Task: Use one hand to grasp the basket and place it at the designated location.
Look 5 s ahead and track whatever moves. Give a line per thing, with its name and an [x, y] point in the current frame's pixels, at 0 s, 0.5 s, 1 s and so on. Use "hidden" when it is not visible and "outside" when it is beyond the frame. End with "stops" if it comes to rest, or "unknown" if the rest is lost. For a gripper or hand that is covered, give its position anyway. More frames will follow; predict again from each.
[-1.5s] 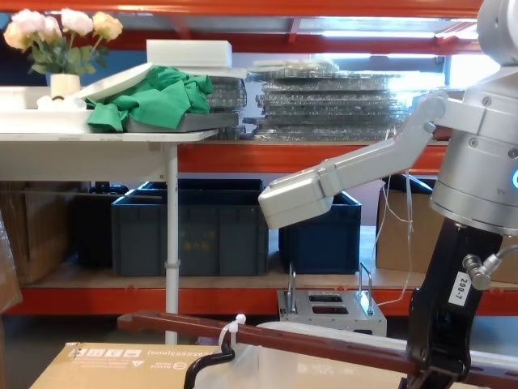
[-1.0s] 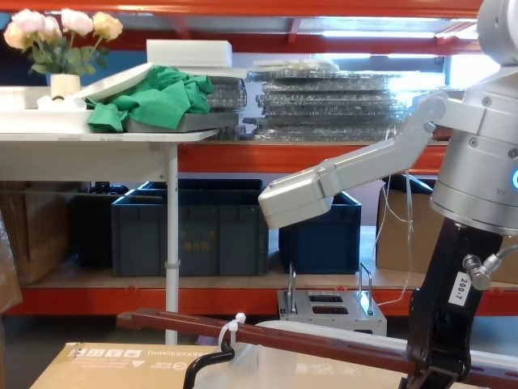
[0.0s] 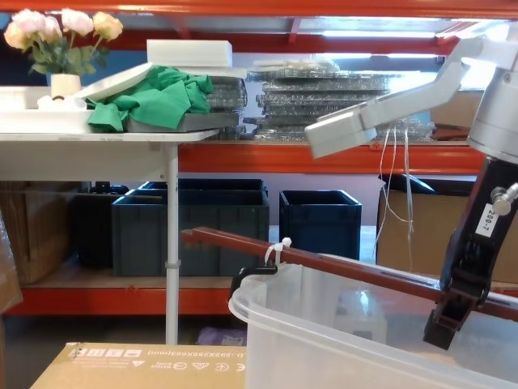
clear plastic basket with brown handle: [421, 357] [443, 346] [464, 336] [484, 328] [495, 325] hidden hidden hidden hidden hidden hidden

